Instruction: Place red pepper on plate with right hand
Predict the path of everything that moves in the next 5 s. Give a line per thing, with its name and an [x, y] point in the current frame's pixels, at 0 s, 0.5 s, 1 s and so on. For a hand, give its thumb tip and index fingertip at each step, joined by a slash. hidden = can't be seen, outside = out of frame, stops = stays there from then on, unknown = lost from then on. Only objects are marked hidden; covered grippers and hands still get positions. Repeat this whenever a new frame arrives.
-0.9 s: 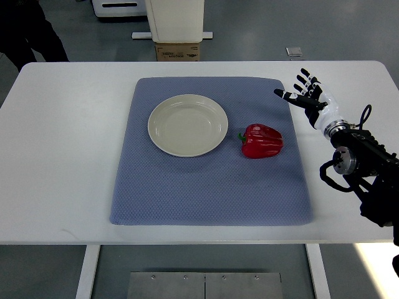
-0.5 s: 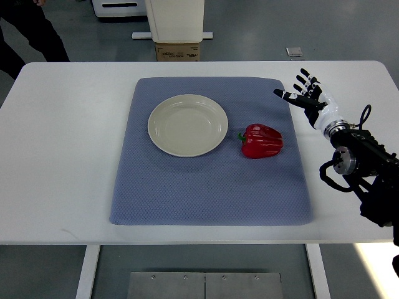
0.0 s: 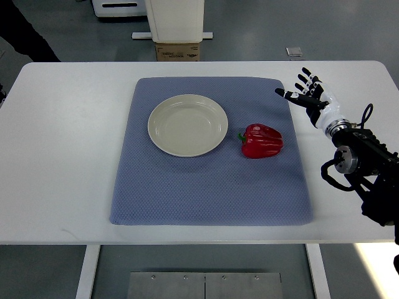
black and white robot hand: [276, 90]/[303, 69] [277, 88]/[305, 65] [278, 88]/[305, 65] [278, 87]/[303, 58] [277, 86]/[300, 49] [264, 107]/[273, 54] [256, 140]/[246, 84] [257, 157]/[241, 104] [262, 160]/[246, 112] [262, 155]/[248, 114] [260, 150]/[247, 115]

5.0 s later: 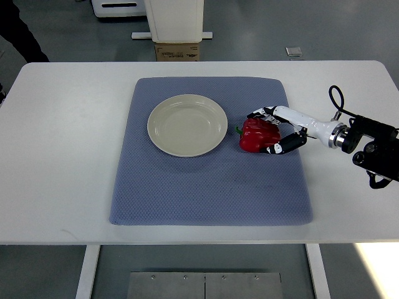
red bell pepper: [259, 135] [243, 114] [206, 103] [180, 110] [185, 117] [190, 123] [194, 126] stops
black and white robot hand: [260, 150]/[247, 116] [243, 129]/[232, 94] [206, 120]/[193, 84] [182, 126]/[168, 91] [185, 131]/[174, 98] [190, 138]/[180, 104] [192, 142]/[180, 100] [186, 134]/[176, 83] [213, 103]/[218, 53] [242, 88]/[259, 46] [263, 83]/[288, 52]

